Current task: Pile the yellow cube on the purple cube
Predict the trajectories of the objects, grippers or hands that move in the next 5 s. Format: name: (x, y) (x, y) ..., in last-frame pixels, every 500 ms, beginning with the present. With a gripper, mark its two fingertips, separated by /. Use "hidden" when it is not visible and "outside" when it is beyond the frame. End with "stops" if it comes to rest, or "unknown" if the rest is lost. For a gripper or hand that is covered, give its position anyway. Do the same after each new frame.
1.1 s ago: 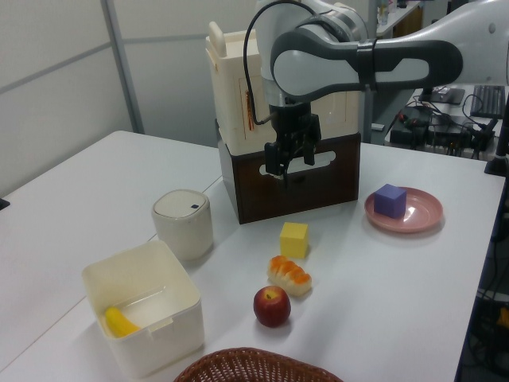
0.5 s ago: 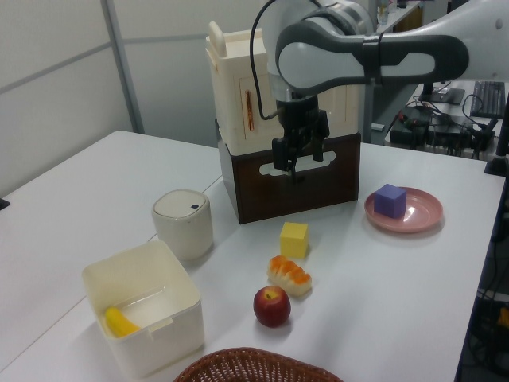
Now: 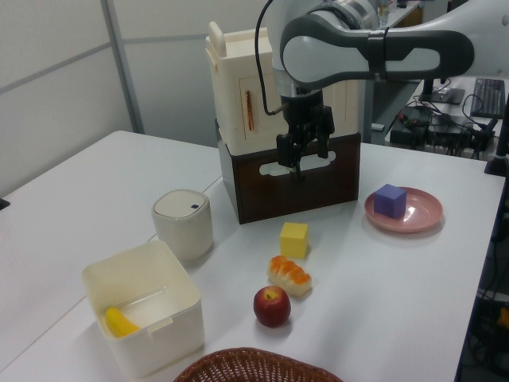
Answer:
yellow cube: (294, 240) (294, 240) (294, 240) (294, 240) (294, 240) (294, 240) (295, 240) (308, 212) (345, 191) (378, 182) (391, 179)
gripper: (323, 158)/(298, 179) (326, 157)/(302, 178) (327, 173)/(308, 194) (330, 205)/(316, 228) (327, 211)/(317, 234) (309, 222)/(299, 246) (302, 228)/(292, 248) (312, 205)/(303, 219) (351, 180)/(345, 194) (381, 175)/(377, 187) (394, 171)/(391, 183)

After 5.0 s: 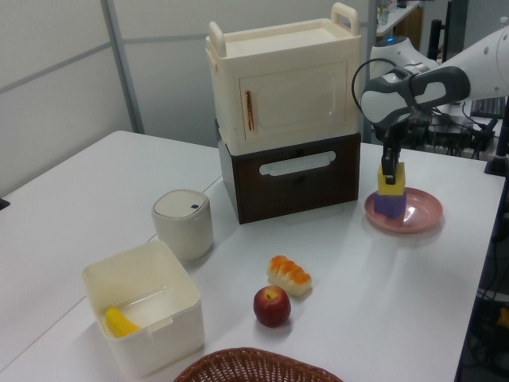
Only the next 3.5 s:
gripper: (394, 171)/(391, 183) (396, 170)/(392, 181) (397, 163)/(389, 181) (396, 160)/(387, 178) (375, 167)/(364, 185) (338, 184)/(321, 203) (316, 189)/(295, 208) (311, 167)/(289, 187)

